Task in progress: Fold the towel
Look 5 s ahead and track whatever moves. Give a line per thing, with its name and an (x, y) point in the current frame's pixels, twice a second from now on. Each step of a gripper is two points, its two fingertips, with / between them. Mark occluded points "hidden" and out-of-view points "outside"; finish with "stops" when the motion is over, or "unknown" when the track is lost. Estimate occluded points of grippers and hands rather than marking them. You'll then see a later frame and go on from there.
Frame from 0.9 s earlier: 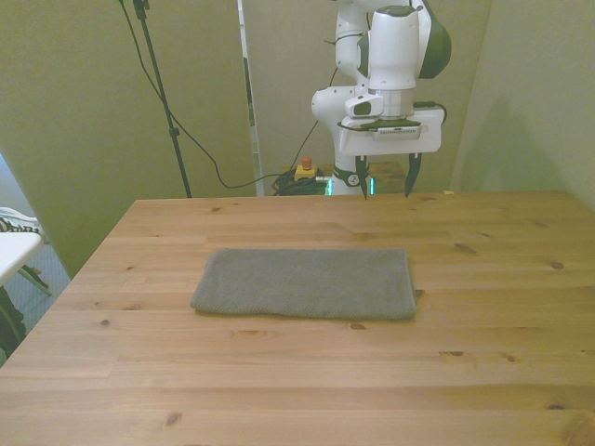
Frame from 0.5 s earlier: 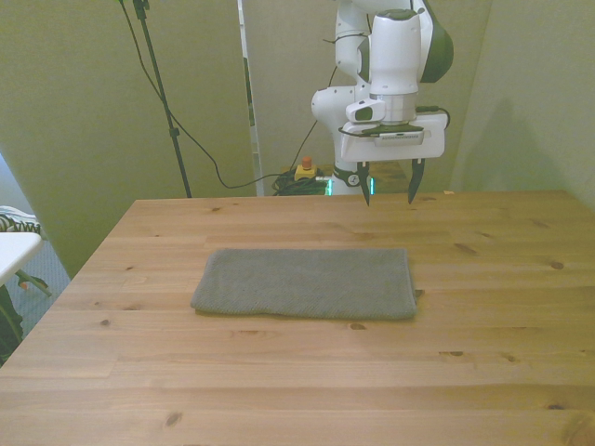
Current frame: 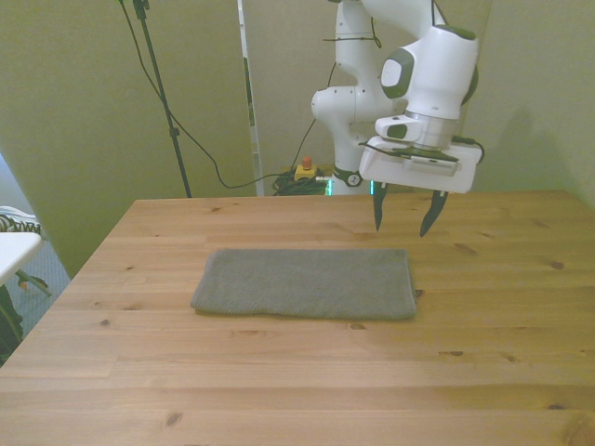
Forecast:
gray towel: (306, 283) (306, 283) (306, 283) (306, 283) (306, 283) (305, 283) (301, 283) (292, 279) (270, 275) (259, 269) (248, 267)
gripper: (377, 224)/(417, 229) (404, 249)/(440, 264) (397, 258)/(432, 275) (384, 261)/(419, 280) (367, 263)/(402, 283) (368, 270)/(393, 283) (369, 273)/(383, 281) (356, 247)/(371, 256) (314, 232)/(314, 232) (281, 224)/(282, 225) (238, 221)/(238, 221)

